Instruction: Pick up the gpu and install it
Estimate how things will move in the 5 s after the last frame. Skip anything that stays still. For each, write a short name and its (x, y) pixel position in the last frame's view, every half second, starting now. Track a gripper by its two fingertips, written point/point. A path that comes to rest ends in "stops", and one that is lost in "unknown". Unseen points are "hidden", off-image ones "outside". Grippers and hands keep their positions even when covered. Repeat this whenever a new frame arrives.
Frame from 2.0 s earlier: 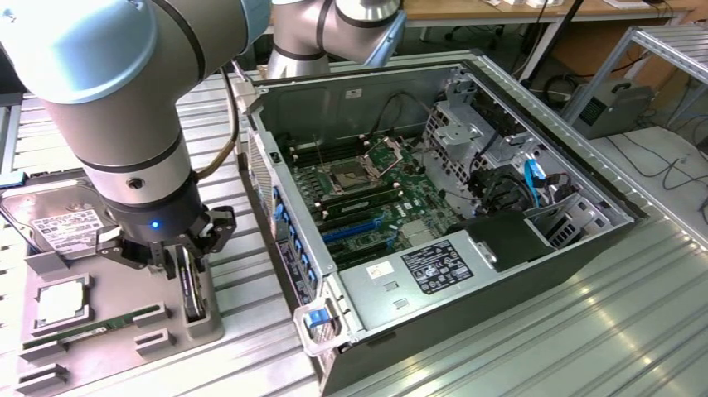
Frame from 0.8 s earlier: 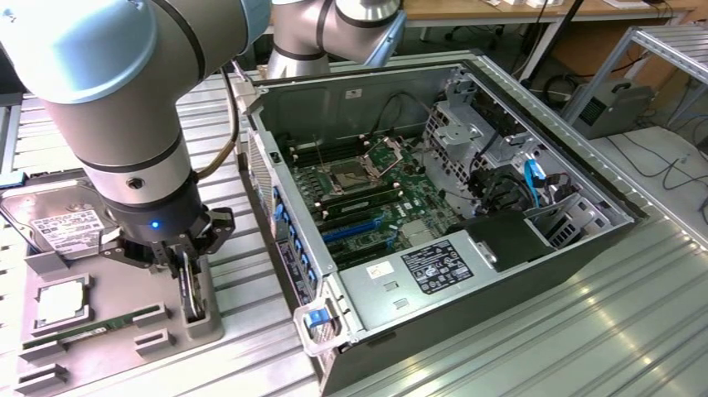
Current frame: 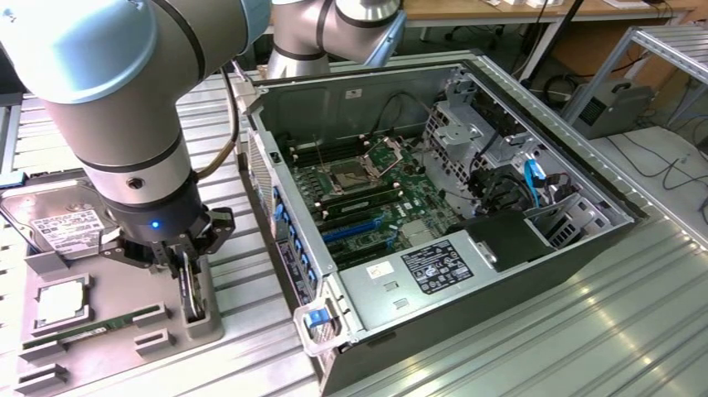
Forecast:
graphics card: (190, 279) (190, 278) (190, 278) (189, 277) (189, 276) (188, 274) (186, 271) (184, 267) (182, 261) (179, 256) (176, 249)
gripper: (196, 269)/(181, 272) (195, 268)/(181, 272) (195, 268)/(181, 272) (195, 267)/(180, 272) (194, 265)/(179, 269) (193, 262)/(178, 266) (192, 259)/(176, 263) (190, 255)/(174, 259) (188, 249)/(172, 253) (186, 244)/(170, 248) (183, 236)/(166, 241)

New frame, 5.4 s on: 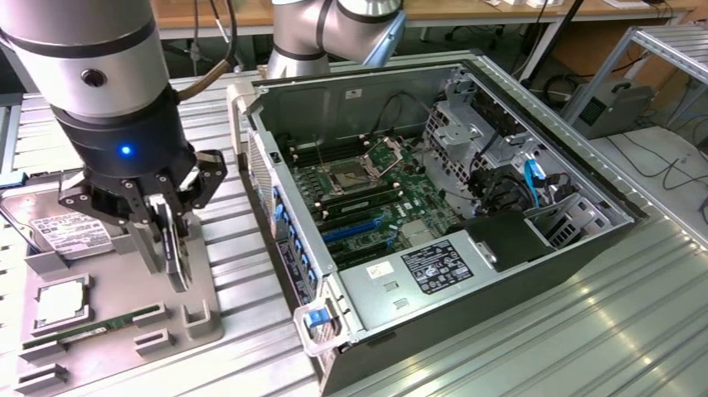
graphics card: (174, 244) (170, 236) (167, 228) (164, 222) (161, 215) (158, 207) (155, 198) (152, 189) (152, 185) (152, 182) (152, 179)
gripper: (181, 231)/(164, 235) (179, 224)/(160, 228) (176, 217)/(157, 221) (173, 210)/(154, 215) (170, 202)/(150, 207) (167, 195)/(147, 199) (165, 188)/(144, 192) (163, 182)/(141, 186) (160, 175)/(138, 179) (158, 168)/(135, 172) (157, 168)/(135, 172)

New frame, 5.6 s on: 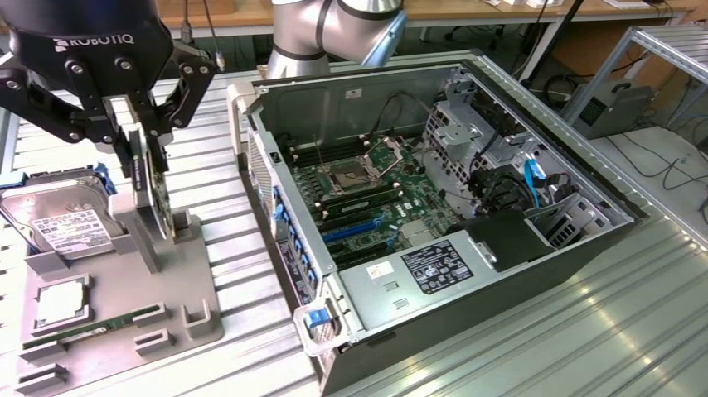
graphics card: (152, 175) (164, 171) (179, 164) (185, 161) (186, 160) (186, 157) (186, 153) (190, 150) (198, 148) (219, 144) (240, 140)
gripper: (163, 166)/(140, 171) (176, 163)/(154, 167) (190, 159)/(169, 162) (196, 153)/(175, 156) (196, 152)/(175, 156) (196, 149)/(175, 153) (196, 144)/(174, 148) (196, 144)/(175, 148) (207, 142)/(185, 146) (222, 140)/(202, 143) (245, 136)/(225, 139)

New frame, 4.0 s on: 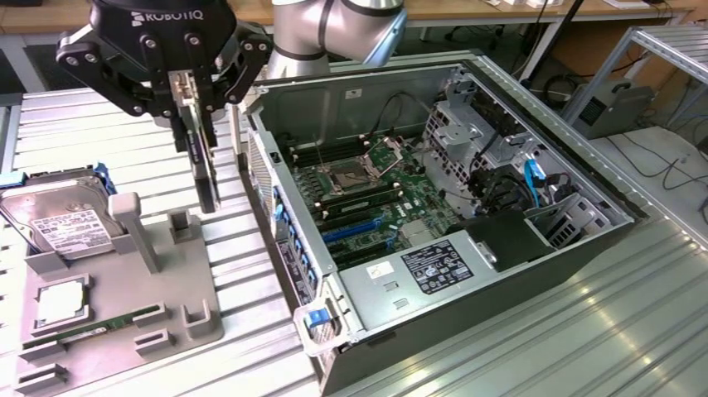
graphics card: (198, 148) (219, 144) (240, 140) (261, 135) (280, 133) (298, 131) (316, 128) (334, 126) (350, 124) (365, 122) (378, 120)
gripper: (207, 142)/(185, 146) (222, 140)/(202, 143) (245, 136)/(225, 139) (269, 132)/(250, 134) (288, 128)/(270, 131) (305, 125)/(287, 128) (319, 123)/(302, 126) (339, 119)/(323, 122) (352, 117)/(336, 120) (367, 115)/(351, 117) (384, 112)/(369, 114)

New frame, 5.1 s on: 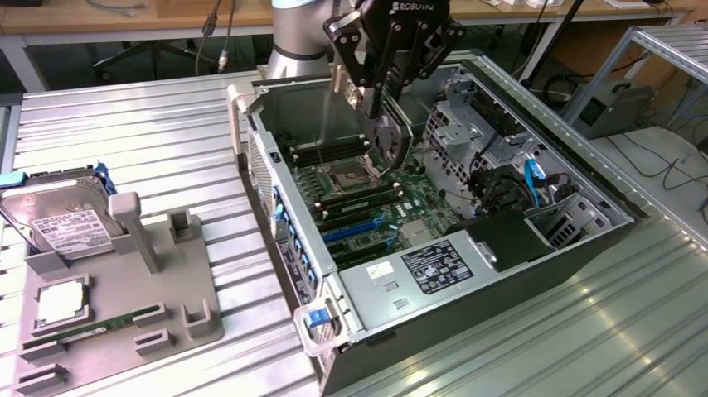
graphics card: (381, 119) (387, 118) (394, 118) (402, 116) (414, 114) (426, 111) (438, 109) (448, 106) (456, 105) (464, 103) (472, 102)
gripper: (385, 111)/(371, 114) (395, 110)/(381, 112) (397, 109)/(382, 112) (407, 108)/(393, 110) (421, 105)/(407, 107) (434, 103)/(421, 105) (445, 101)/(432, 103) (454, 100)/(441, 102) (462, 98)/(450, 100) (472, 96)/(461, 98) (482, 95)/(471, 97)

